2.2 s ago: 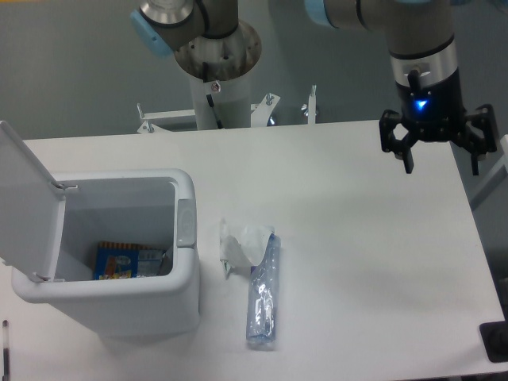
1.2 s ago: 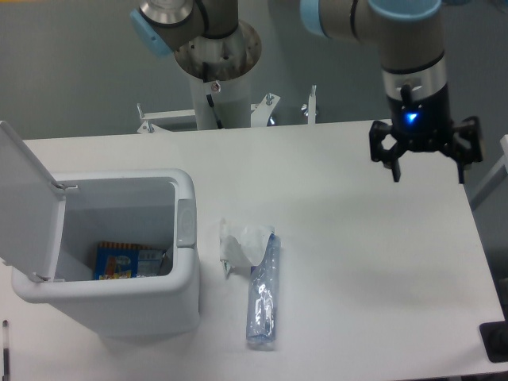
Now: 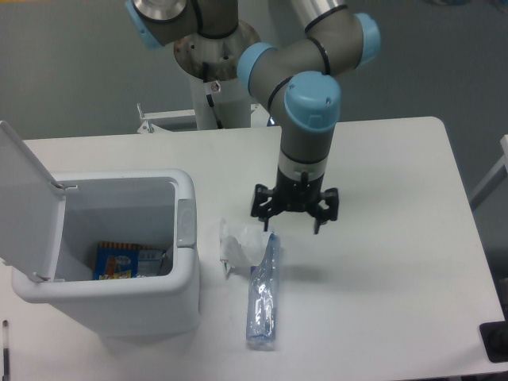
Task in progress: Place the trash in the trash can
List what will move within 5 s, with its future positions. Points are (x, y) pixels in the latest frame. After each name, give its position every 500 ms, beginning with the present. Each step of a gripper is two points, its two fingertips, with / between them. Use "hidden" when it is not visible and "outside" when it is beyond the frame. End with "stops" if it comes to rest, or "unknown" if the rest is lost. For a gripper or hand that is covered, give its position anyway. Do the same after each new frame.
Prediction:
crumpled white wrapper: (243, 247) (243, 247) (244, 249) (246, 251) (247, 253) (283, 251) (318, 249) (212, 224) (131, 212) (115, 228) (132, 251)
gripper: (313, 229)/(267, 226) (278, 239)/(234, 236) (264, 244)/(223, 242) (247, 246)/(237, 246) (244, 245)/(243, 245) (266, 244)/(266, 244) (324, 223)/(323, 223) (248, 190)/(246, 189) (118, 171)/(117, 170) (115, 206)/(114, 206) (120, 222)/(112, 219)

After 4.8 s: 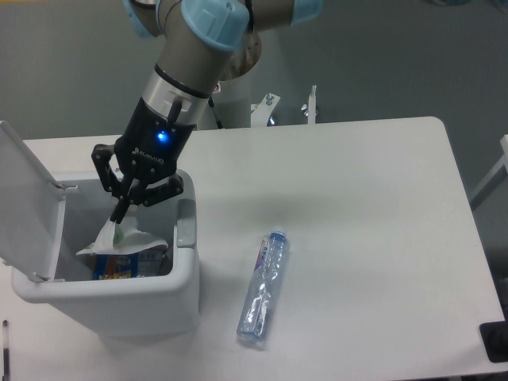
crumpled white wrapper: (121, 240) (146, 267) stops
gripper: (118, 220)/(115, 219) (145, 221)/(86, 196) (275, 220)/(212, 206) (365, 265)/(310, 262) (346, 299)/(296, 290) (304, 324)/(258, 311) (281, 327)/(237, 314) (278, 329)/(236, 317) (279, 329)/(242, 318) (275, 328)/(246, 320) (276, 327)/(248, 319)

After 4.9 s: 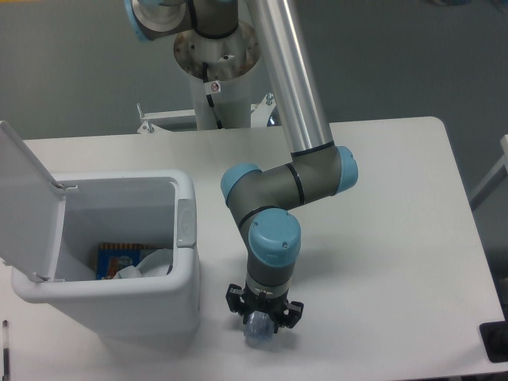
crumpled white wrapper: (146, 267) (146, 267) (146, 267) (146, 267) (146, 267) (146, 267) (146, 267) (144, 268) (136, 271) (129, 275) (127, 275)
clear plastic bottle: (265, 289) (272, 287) (300, 290) (330, 296) (364, 303) (330, 286) (195, 264) (110, 251) (125, 258) (140, 264) (143, 265)
gripper: (276, 327)/(248, 319) (282, 329)/(254, 321) (315, 330)/(285, 324) (348, 338)/(314, 333) (405, 346)/(363, 343) (373, 325)/(324, 320) (217, 285)/(161, 271) (90, 292)/(43, 272) (102, 298)/(56, 278) (110, 293)/(59, 269) (156, 281)/(89, 255)

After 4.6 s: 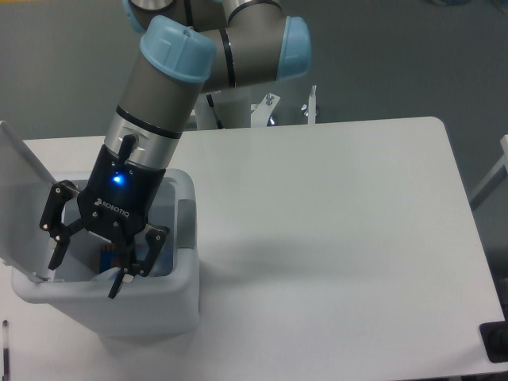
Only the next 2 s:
gripper: (113, 293)/(57, 266) (192, 270)/(122, 246) (391, 233)/(319, 228) (491, 196)/(414, 202) (491, 173)/(421, 174)

